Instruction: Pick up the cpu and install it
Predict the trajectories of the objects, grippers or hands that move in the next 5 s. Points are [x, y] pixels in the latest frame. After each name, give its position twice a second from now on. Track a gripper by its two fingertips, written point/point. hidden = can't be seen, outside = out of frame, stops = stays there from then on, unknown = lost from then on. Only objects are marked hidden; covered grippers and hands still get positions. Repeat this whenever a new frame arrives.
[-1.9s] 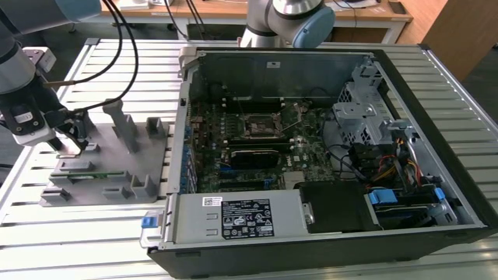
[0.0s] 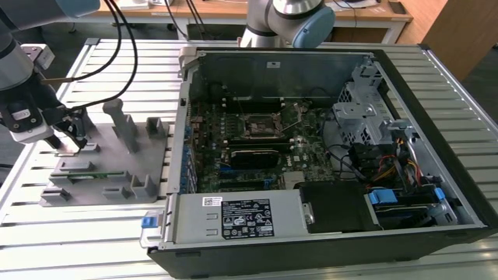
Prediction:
silver square CPU: [68, 146] [67, 145] [65, 144] [64, 143] [64, 142] [63, 141] [62, 140] [62, 139] stops
gripper: [83, 148]/[61, 148] [83, 147]/[61, 147] [82, 146]/[60, 147] [82, 145]/[59, 145] [81, 144]/[58, 144] [81, 144]/[58, 144] [80, 143]/[57, 143] [80, 142]/[57, 142] stops

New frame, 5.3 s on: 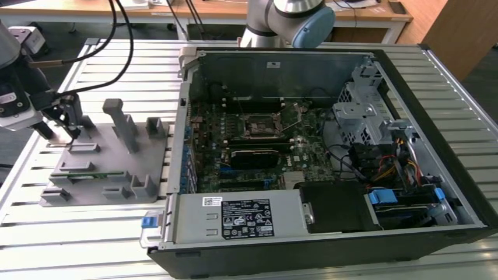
silver square CPU: [59, 135] [58, 134] [57, 133] [57, 132] [56, 131] [55, 130] [54, 129] [53, 128] [52, 127] stops
gripper: [77, 138]/[54, 139] [76, 137]/[53, 138] [76, 136]/[52, 136] [75, 135]/[52, 135] [74, 134]/[51, 134] [74, 133]/[50, 133] [73, 131]/[49, 132] [72, 130]/[48, 130] [71, 128]/[47, 129] stops

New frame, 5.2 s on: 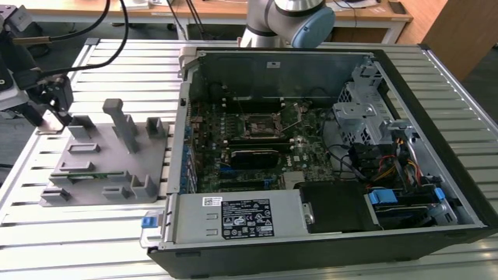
silver square CPU: [50, 124] [49, 122] [48, 121] [46, 120] [45, 118] [44, 117] [42, 115] [41, 113] [40, 111] [38, 110] [37, 108]
gripper: [69, 126]/[45, 126] [68, 125]/[44, 125] [68, 124]/[43, 124] [67, 123]/[42, 123] [66, 121]/[41, 121] [64, 119]/[39, 119] [63, 117]/[38, 117] [61, 115]/[36, 115] [60, 113]/[34, 113] [59, 112]/[33, 112] [58, 110]/[32, 110]

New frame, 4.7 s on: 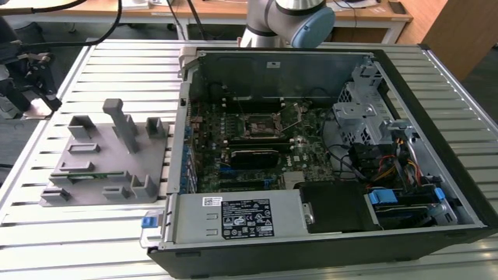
silver square CPU: [37, 109] [36, 107] [35, 106] [33, 104] [32, 102] [31, 101] [29, 99] [28, 97] [27, 96] stops
gripper: [59, 111]/[33, 111] [58, 110]/[31, 110] [57, 108]/[31, 109] [56, 107]/[29, 107] [55, 105]/[28, 106] [54, 104]/[27, 104] [52, 102]/[25, 102] [51, 100]/[24, 100] [50, 99]/[23, 99] stops

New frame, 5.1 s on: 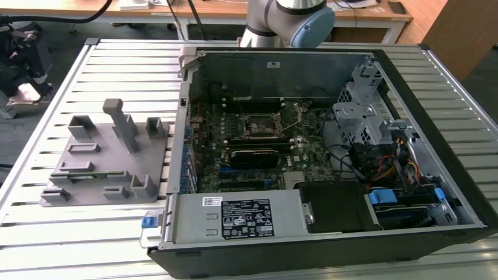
silver square CPU: [24, 94] [23, 93] [22, 92] [20, 90] [19, 88] [18, 86] [17, 84] [16, 82] [16, 82] [19, 82] [22, 82]
gripper: [48, 97]/[21, 97] [48, 96]/[20, 96] [47, 94]/[19, 94] [46, 93]/[18, 93] [45, 91]/[17, 91] [44, 89]/[15, 89] [42, 87]/[13, 87] [40, 85]/[12, 85] [41, 85]/[12, 85] [44, 85]/[15, 85] [47, 85]/[18, 85]

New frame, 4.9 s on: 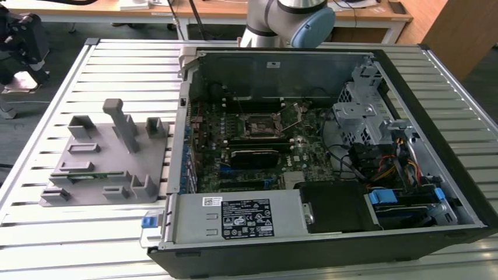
silver square CPU: [21, 82] [25, 82] [28, 82] [29, 81] [32, 80] [33, 79] [32, 77] [35, 77] [39, 77] [43, 77] [48, 76]
gripper: [47, 85]/[18, 85] [51, 85]/[22, 85] [54, 85]/[25, 85] [55, 85]/[27, 85] [59, 84]/[30, 84] [58, 82]/[29, 82] [57, 80]/[28, 80] [59, 80]/[30, 80] [64, 80]/[35, 80] [69, 80]/[40, 80] [73, 80]/[44, 80]

